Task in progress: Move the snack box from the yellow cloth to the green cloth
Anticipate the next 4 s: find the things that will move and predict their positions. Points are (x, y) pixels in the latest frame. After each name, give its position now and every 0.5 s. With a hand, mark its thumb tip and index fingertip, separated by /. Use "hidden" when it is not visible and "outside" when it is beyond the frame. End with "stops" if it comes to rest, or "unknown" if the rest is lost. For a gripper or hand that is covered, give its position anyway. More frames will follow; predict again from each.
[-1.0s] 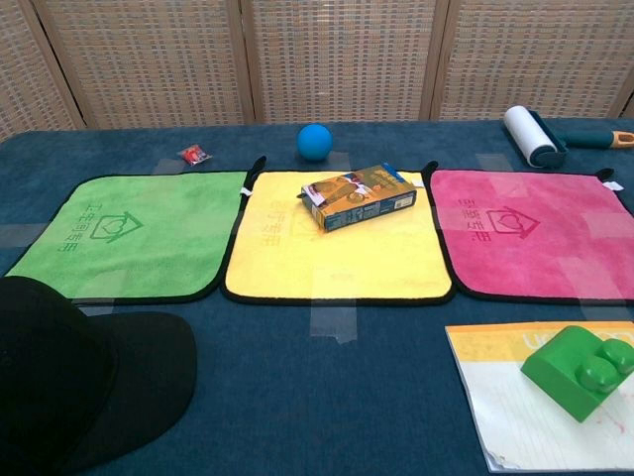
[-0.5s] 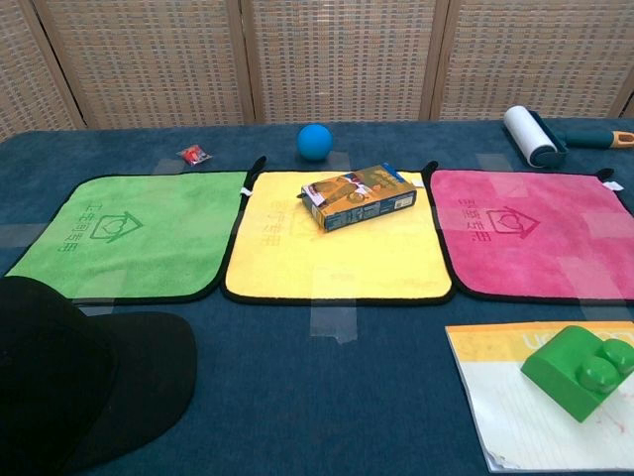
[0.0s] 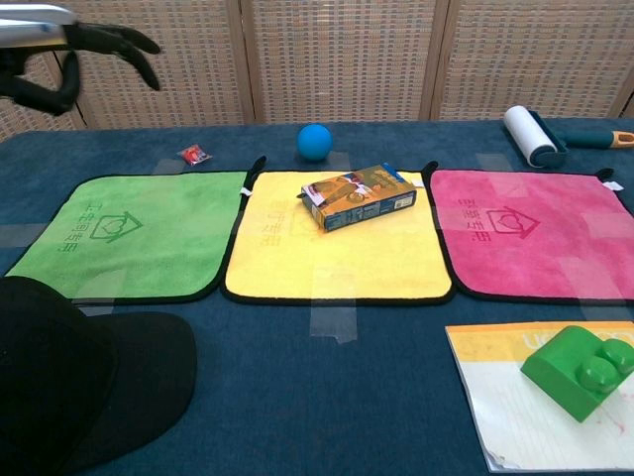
orange and blue snack box: (359, 197) (359, 197) (359, 197) (359, 197) (352, 199) (296, 196) (236, 198) (174, 206) (149, 209)
five-fingered robot hand: (72, 55)/(157, 88) (303, 73)/(345, 112) (383, 121)/(410, 151) (407, 156)/(427, 184) (402, 176)/(417, 203) (345, 167)/(356, 203) (286, 162)/(299, 203) (220, 164)/(238, 202) (169, 151)/(197, 189)

